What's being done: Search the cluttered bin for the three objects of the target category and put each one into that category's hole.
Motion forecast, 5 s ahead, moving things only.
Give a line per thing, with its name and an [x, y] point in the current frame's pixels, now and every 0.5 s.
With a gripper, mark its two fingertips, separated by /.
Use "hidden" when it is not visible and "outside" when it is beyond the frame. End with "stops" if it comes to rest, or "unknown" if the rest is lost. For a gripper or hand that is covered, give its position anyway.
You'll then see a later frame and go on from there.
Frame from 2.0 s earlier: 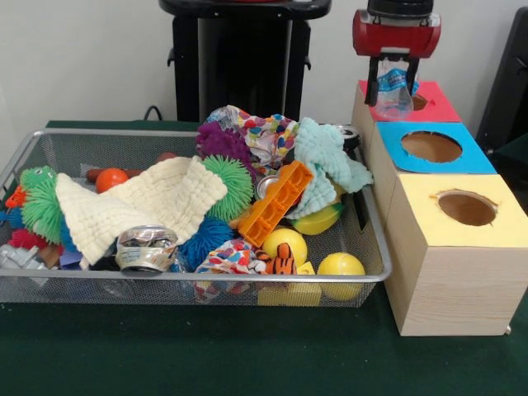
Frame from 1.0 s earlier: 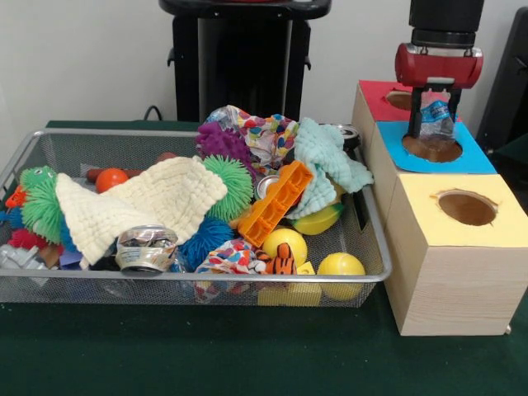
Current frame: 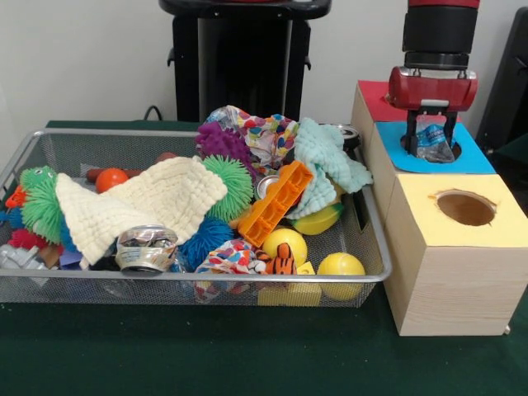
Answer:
crushed clear plastic bottle: [432, 139] [433, 139] [432, 133] [418, 115] stops
gripper: [432, 162]/[413, 161] [440, 162]/[411, 161] [437, 147]/[408, 146] [440, 78]/[412, 77] [438, 65]/[409, 64] [422, 72]/[392, 69] [370, 97]/[340, 92] [354, 104]/[326, 99] [351, 86]/[324, 82] [345, 77]/[319, 72] [350, 89]/[325, 85]

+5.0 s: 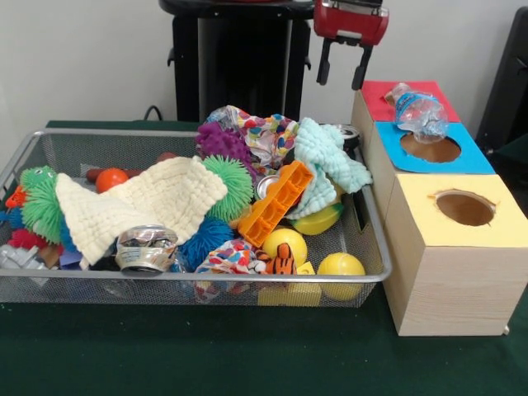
gripper: [348, 88]/[323, 84] [362, 88]/[338, 84] [374, 86]/[351, 83] [375, 87]/[352, 83] [376, 87]/[352, 83] [376, 87]/[352, 82] [376, 87]/[353, 81] [381, 88]/[358, 83] [381, 89]/[358, 84] [383, 89]/[359, 84] [391, 91]/[367, 87]

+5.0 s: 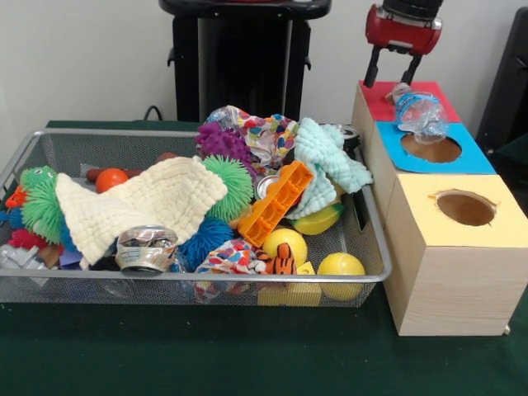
gripper: [398, 94]/[374, 89] [429, 102]/[402, 98] [441, 104]/[414, 100] [416, 99]/[387, 94] [337, 87]/[306, 81] [294, 91]/[262, 84] [286, 102]/[254, 97] [280, 112]/[247, 109] [257, 123]/[223, 120] [266, 125]/[231, 122] [300, 122]/[266, 120]

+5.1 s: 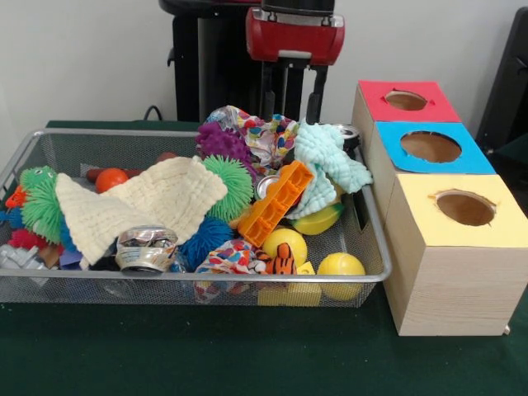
gripper: [300, 122]/[266, 120] [307, 128]/[274, 127] [309, 145]/[277, 144] [332, 146]/[303, 147] [339, 150]/[311, 151] [338, 151]/[310, 152] [338, 151]/[311, 153] [334, 155]/[308, 156] [334, 165]/[308, 166] [332, 162]/[306, 163] [332, 156]/[305, 157]

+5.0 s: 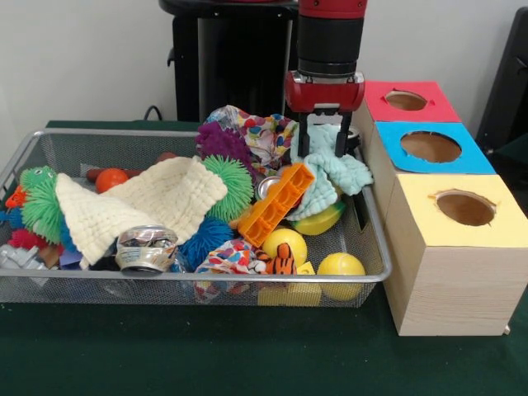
gripper: [332, 156]/[305, 157] [332, 146]/[305, 147] [309, 107]/[280, 106] [285, 104]/[253, 103] [286, 130]/[251, 129] [281, 169]/[244, 169] [251, 215]/[216, 217] [230, 247]/[197, 249] [244, 267]/[212, 271] [242, 267]/[210, 271] [211, 260]/[176, 263]

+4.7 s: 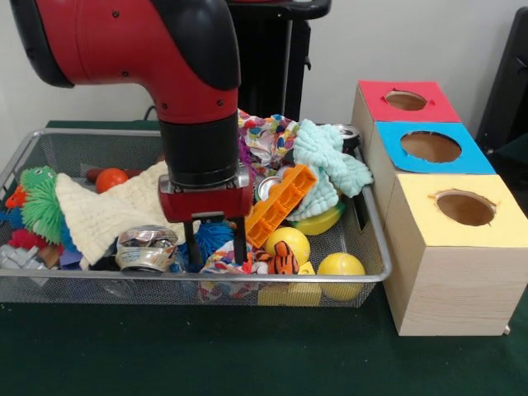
crushed silver can: [146, 250] [146, 250] [146, 250] [145, 250] [144, 250] [144, 250] [142, 250] [135, 249] [120, 247] [111, 247] [111, 248]
gripper: [233, 266]/[200, 269] [201, 257]/[166, 260] [194, 255]/[158, 257] [201, 251]/[166, 253] [213, 244]/[180, 247] [215, 244]/[182, 247] [217, 247]/[185, 251] [210, 250]/[178, 254] [191, 244]/[158, 248] [180, 243]/[146, 246] [184, 247]/[149, 250]

